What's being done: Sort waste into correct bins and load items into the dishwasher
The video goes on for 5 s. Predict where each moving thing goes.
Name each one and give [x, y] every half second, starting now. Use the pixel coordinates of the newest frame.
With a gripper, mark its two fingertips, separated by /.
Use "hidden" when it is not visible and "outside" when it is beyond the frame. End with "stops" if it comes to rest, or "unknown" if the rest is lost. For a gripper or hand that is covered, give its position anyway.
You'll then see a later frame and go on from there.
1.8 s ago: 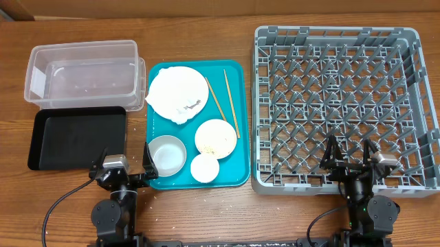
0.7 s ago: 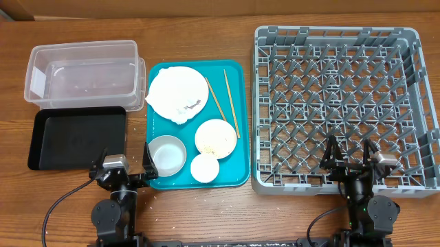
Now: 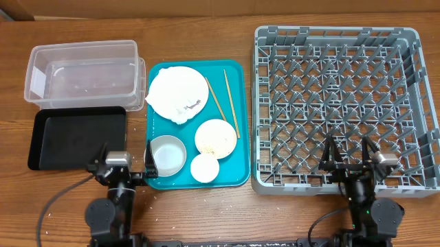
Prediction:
crumpled white napkin: [175, 95] [175, 95] [175, 95] [175, 95] [179, 92] [160, 80] [117, 68] [106, 80] stops
robot's left gripper: [108, 140]/[148, 140] [120, 91]/[157, 96] [168, 82]/[197, 85] [163, 95]/[191, 88] [178, 97]/[181, 96] [171, 54]/[171, 54] [103, 66]/[114, 58] [118, 62]/[138, 51] [178, 88]/[197, 87] [178, 125]/[198, 125] [189, 159]/[203, 160]
robot's right gripper: [329, 136]/[365, 135] [338, 123]/[377, 124] [325, 106]/[358, 110] [316, 109]/[347, 112] [315, 112]/[346, 115] stops

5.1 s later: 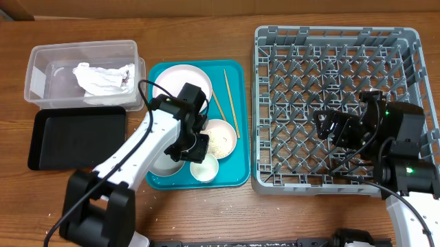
white cup: [205, 168] [208, 165] [233, 122] [247, 96] [247, 95] [252, 92] [281, 89] [274, 135] [279, 159] [279, 169] [276, 169]
robot's left gripper: [192, 160]/[201, 161] [198, 160]/[198, 160] [232, 100]/[232, 100] [238, 93]/[238, 93] [238, 93]/[239, 93] [237, 94]/[241, 92] [187, 70]/[202, 68] [153, 63]/[176, 61] [149, 65]/[173, 62] [150, 75]/[172, 73] [164, 119]/[184, 114]
robot's right gripper: [314, 114]/[345, 118] [309, 116]/[338, 118] [287, 111]/[298, 99] [262, 103]/[264, 83] [251, 106]/[251, 89] [252, 103]/[252, 87] [281, 89]/[285, 86] [275, 139]/[295, 141] [275, 159]/[297, 161] [266, 144]/[298, 147] [289, 113]/[325, 120]

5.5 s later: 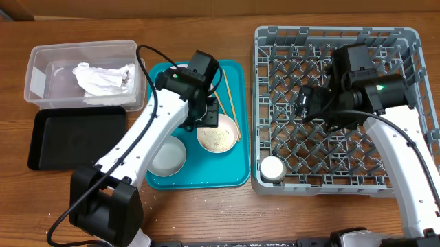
pink bowl: [217, 133] [217, 133] [210, 132] [207, 124] [164, 110] [124, 104] [104, 106] [83, 108] [82, 108] [150, 91] [198, 112]
white rice leftovers: [217, 139] [217, 139] [210, 138] [206, 130] [164, 115] [125, 115] [104, 129] [84, 143] stops
robot's left gripper: [195, 121]/[214, 120] [222, 112]/[242, 119] [223, 125]/[233, 129] [221, 135]/[221, 135] [196, 102]/[196, 102] [129, 95]/[129, 95] [93, 113]/[93, 113] [73, 102]/[73, 102] [73, 102]/[73, 102] [141, 84]/[141, 84] [223, 124]/[223, 125]

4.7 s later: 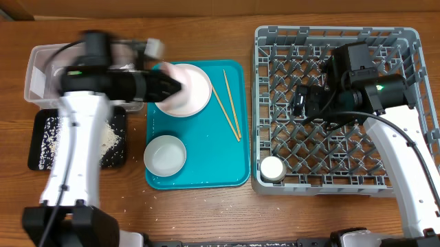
pink bowl: [173, 86] [211, 125] [214, 128] [215, 128] [215, 128] [213, 128] [209, 125] [216, 100] [233, 58] [304, 20] [299, 36]
robot's left gripper: [184, 87]/[184, 87] [226, 132]/[228, 134] [212, 125]/[223, 130] [184, 118]/[197, 118] [135, 89]/[163, 75] [102, 76]/[133, 56] stops
robot's right gripper: [292, 106]/[326, 110] [292, 106]/[326, 110] [291, 104]/[326, 108] [277, 99]/[310, 101] [217, 108]/[242, 103] [218, 121]/[235, 118] [227, 118]/[228, 118] [228, 121]/[228, 121] [248, 65]/[249, 65] [324, 30]/[324, 30] [312, 38]/[312, 38]

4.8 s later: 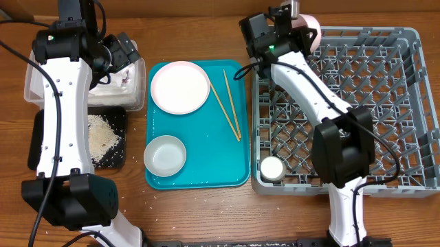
pink bowl: [303, 34] [291, 40] [280, 56] [273, 65] stops
pale grey bowl: [165, 156] [165, 156] [165, 156] [165, 156] [165, 156] [171, 150] [223, 102] [294, 68] [294, 91] [280, 112] [273, 119]
robot's right gripper: [316, 35]/[316, 35] [303, 41]/[304, 41] [282, 53]/[287, 49] [251, 69]/[272, 57] [177, 124]/[196, 113] [189, 139]/[189, 139] [246, 91]/[246, 91] [307, 71]/[307, 71] [306, 93]/[306, 93] [270, 114]/[286, 106] [232, 59]/[255, 58]

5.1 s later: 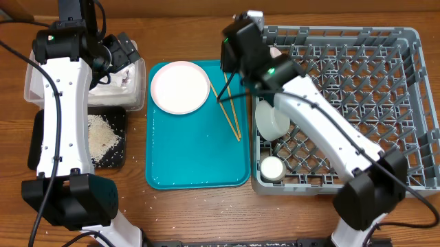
pink plate: [180, 87] [180, 87] [179, 94] [186, 93] [241, 50] [323, 48] [313, 77] stops
robot's right gripper: [226, 49]/[246, 49] [203, 92]/[215, 93] [201, 100]/[208, 101] [215, 97]/[215, 97] [292, 33]/[292, 33] [346, 49]/[346, 49] [322, 65]/[344, 57] [254, 38]/[285, 28] [209, 100]/[224, 91] [211, 106]/[224, 99] [221, 108]/[222, 108]

